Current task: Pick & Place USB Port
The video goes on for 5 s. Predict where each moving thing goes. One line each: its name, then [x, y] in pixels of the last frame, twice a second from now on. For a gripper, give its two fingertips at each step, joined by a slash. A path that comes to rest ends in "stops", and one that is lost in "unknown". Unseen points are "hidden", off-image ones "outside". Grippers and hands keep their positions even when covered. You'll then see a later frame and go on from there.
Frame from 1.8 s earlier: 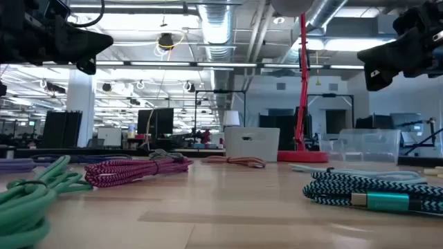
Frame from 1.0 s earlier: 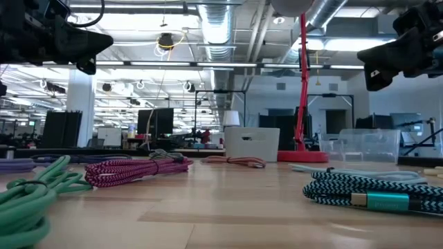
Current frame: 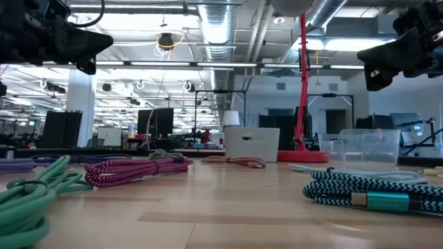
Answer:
robot's left gripper: [113, 42]/[112, 41] [113, 42]/[112, 41] [113, 41]/[112, 40] [113, 41]/[112, 40] [113, 40]/[112, 39] [119, 48]/[118, 47] [135, 63]/[135, 63] [138, 62]/[138, 61] stops
robot's right gripper: [358, 59]/[358, 59] [358, 59]/[358, 59] [357, 59]/[357, 59] [345, 62]/[345, 62] [343, 63]/[343, 63] [341, 60]/[341, 60] [330, 71]/[330, 71] [297, 77]/[297, 77] [264, 107]/[266, 108] [253, 142]/[258, 142] [243, 158]/[251, 157]

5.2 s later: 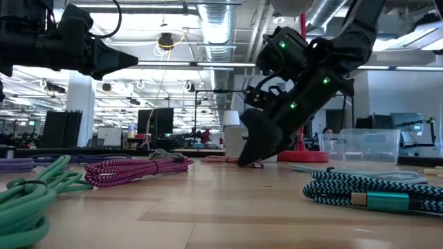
coral coiled USB cable: [233, 161] [228, 160] [224, 129] [258, 98] [302, 98] [334, 102] [355, 107] [364, 115] [360, 122] [353, 128] [356, 151]
robot's right gripper: [241, 166]/[249, 164] [245, 163]/[246, 162] [240, 127]/[240, 127] [276, 101]/[277, 101] [317, 100]/[318, 100] [350, 103]/[350, 103] [367, 107]/[367, 107] [372, 112]/[373, 112] [374, 123]/[374, 122] [359, 123]/[362, 123] [355, 124]/[358, 123]

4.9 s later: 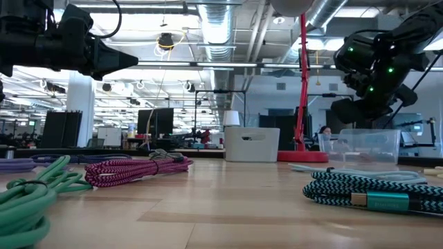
robot's left gripper: [139, 61]/[138, 61] [139, 61]/[138, 61] [139, 60]/[139, 60] [140, 68]/[140, 68] [147, 92]/[147, 92] [144, 110]/[145, 110] [149, 119]/[153, 119] [161, 131]/[164, 131] [154, 140]/[157, 139] [152, 141]/[155, 140] [151, 149]/[155, 148]
robot's right gripper: [358, 124]/[361, 123] [333, 123]/[336, 123] [302, 106]/[303, 107] [287, 78]/[287, 79] [292, 65]/[292, 65] [296, 67]/[296, 67] [294, 63]/[294, 63] [295, 51]/[295, 51] stops

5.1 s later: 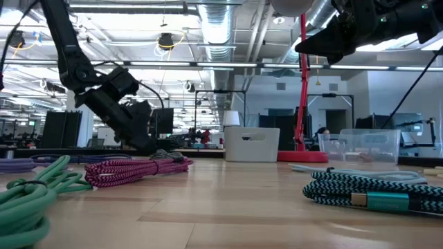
robot's left gripper: [153, 152]/[156, 151] [160, 149]/[163, 148] [159, 150]/[160, 150] [162, 150]/[162, 150] [171, 110]/[171, 110] [166, 102]/[166, 102] [161, 112]/[167, 109] [159, 139]/[167, 137] [155, 150]/[164, 147] [160, 156]/[168, 153] [164, 160]/[168, 159]

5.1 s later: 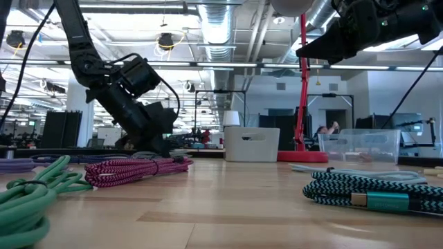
grey coiled USB cable: [160, 155] [181, 122] [200, 123] [220, 124] [235, 122] [230, 105] [235, 110] hidden hidden hidden hidden
robot's left gripper: [165, 160]/[167, 159] [192, 117]/[193, 116] [224, 94]/[225, 94] [233, 111]/[234, 111] [243, 121]/[243, 120] [235, 103]/[236, 103] [238, 108]/[240, 106] [240, 105]/[240, 104] [225, 65]/[225, 65] [214, 35]/[215, 35] [176, 12]/[176, 12]
robot's right gripper: [297, 55]/[297, 55] [298, 51]/[298, 51] [305, 43]/[305, 44] [308, 38]/[308, 38] [310, 40]/[310, 40] stops

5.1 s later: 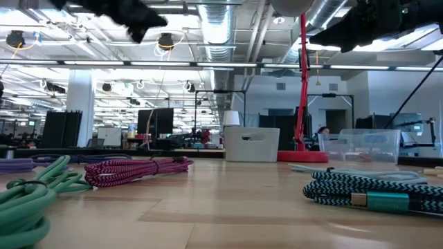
navy coiled USB cable: [81, 160] [81, 160] [81, 160] [81, 160] [81, 160] [81, 160] [80, 159] [98, 147] [145, 118] [193, 89] [221, 71]
robot's left gripper: [164, 25]/[164, 24] [132, 74]/[132, 74] [122, 116]/[122, 116] [110, 138]/[109, 139] [102, 148]/[101, 151] [96, 161]/[94, 167] [94, 165]/[94, 166] [119, 137]/[118, 137] [179, 62]/[179, 62] [216, 48]/[216, 48] [235, 83]/[236, 83]

